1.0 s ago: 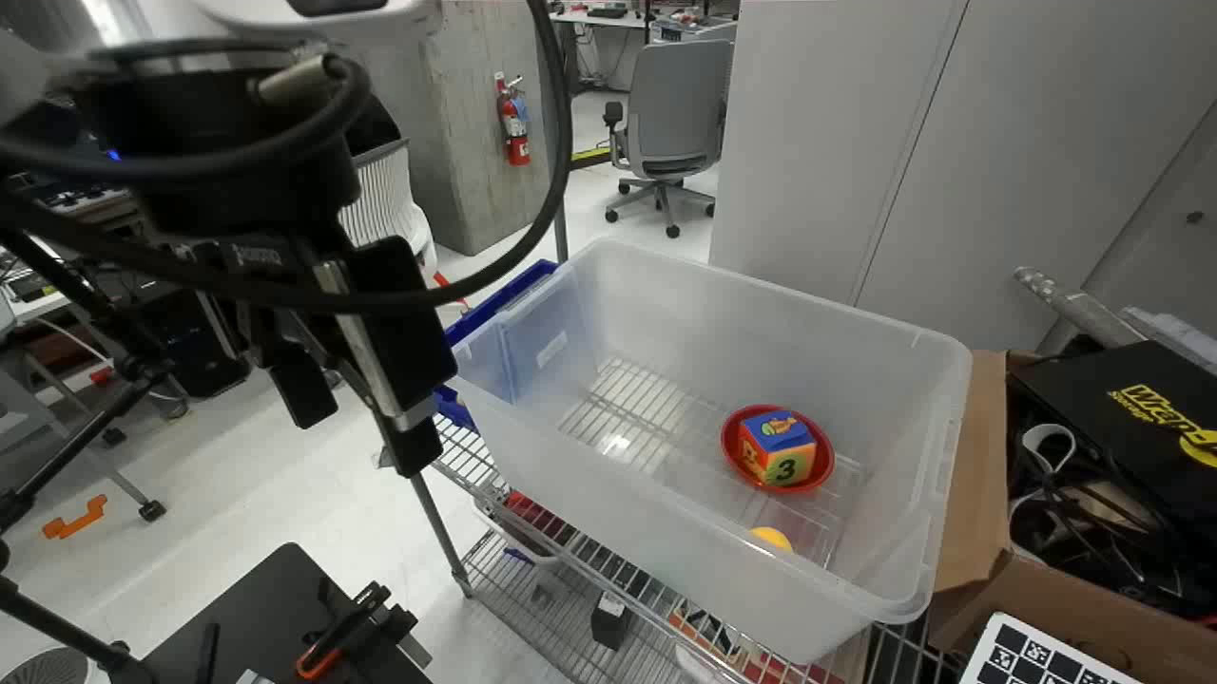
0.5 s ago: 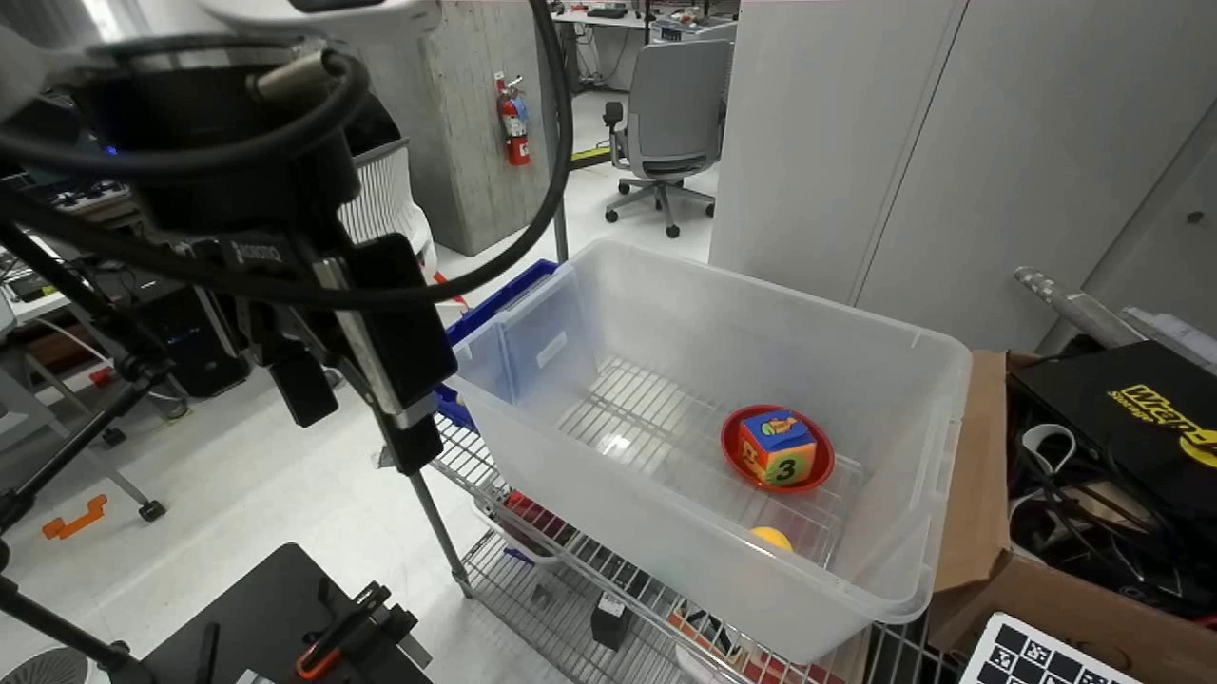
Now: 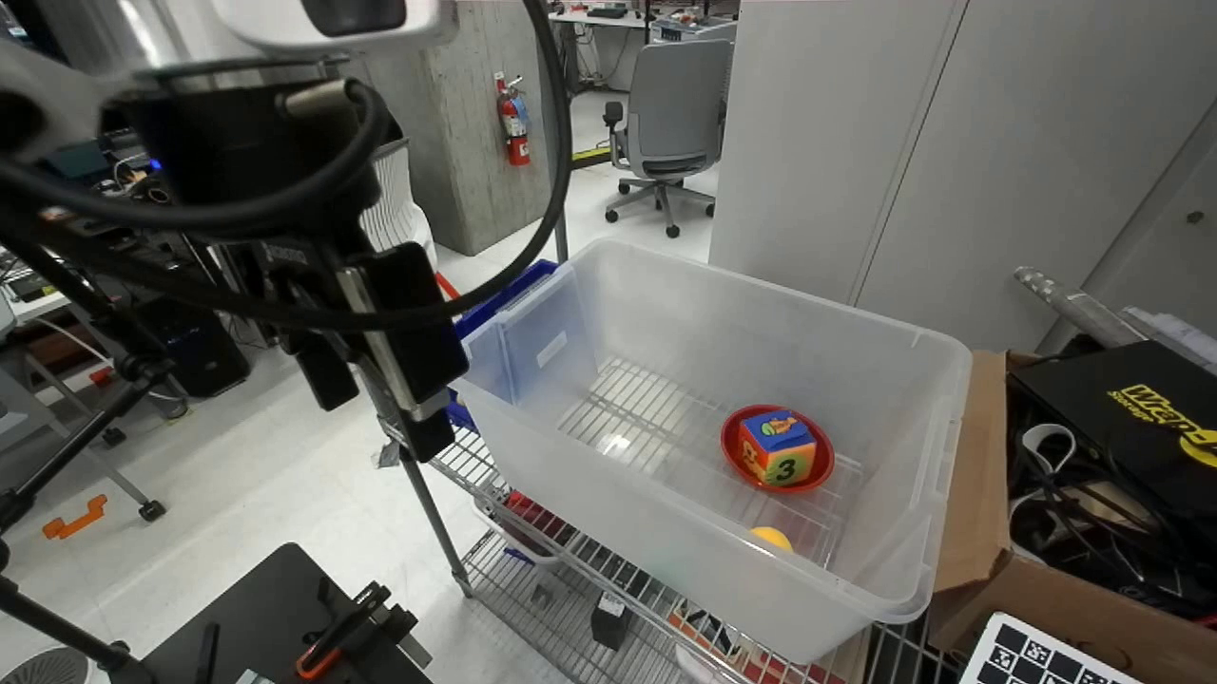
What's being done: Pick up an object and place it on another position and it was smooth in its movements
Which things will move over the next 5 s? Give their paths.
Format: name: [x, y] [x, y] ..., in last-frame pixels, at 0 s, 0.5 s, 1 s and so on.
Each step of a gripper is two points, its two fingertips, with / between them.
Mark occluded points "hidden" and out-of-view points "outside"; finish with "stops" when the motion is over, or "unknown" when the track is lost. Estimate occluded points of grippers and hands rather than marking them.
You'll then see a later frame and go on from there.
colorful number cube: [778, 448] [778, 448] [778, 448] [778, 448] [778, 448] [778, 448] [780, 454] [777, 449] [752, 415] [698, 360] [659, 374]
black robot gripper: [337, 401]/[432, 452] [492, 389]/[561, 415] [648, 376]/[691, 378] [793, 368]/[812, 347] [797, 413]/[812, 394] [800, 450]/[812, 431] [797, 472]/[807, 452] [790, 457]/[798, 442] [765, 393]/[771, 384] [711, 313]/[717, 305] [669, 347]/[677, 340]

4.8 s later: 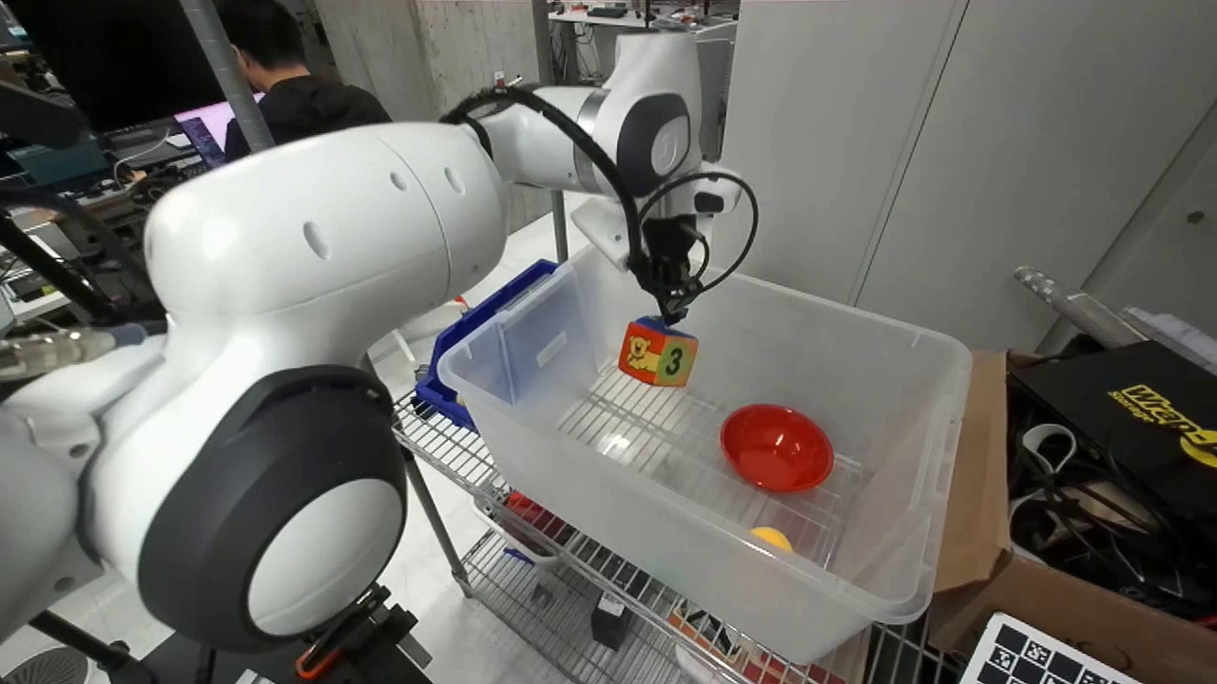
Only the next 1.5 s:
colorful number cube: [658, 352] [660, 407] [657, 415] [633, 433]
black robot gripper: [669, 323]/[677, 315] [669, 384]/[677, 376] [673, 392]/[686, 379] [683, 382]/[696, 361]

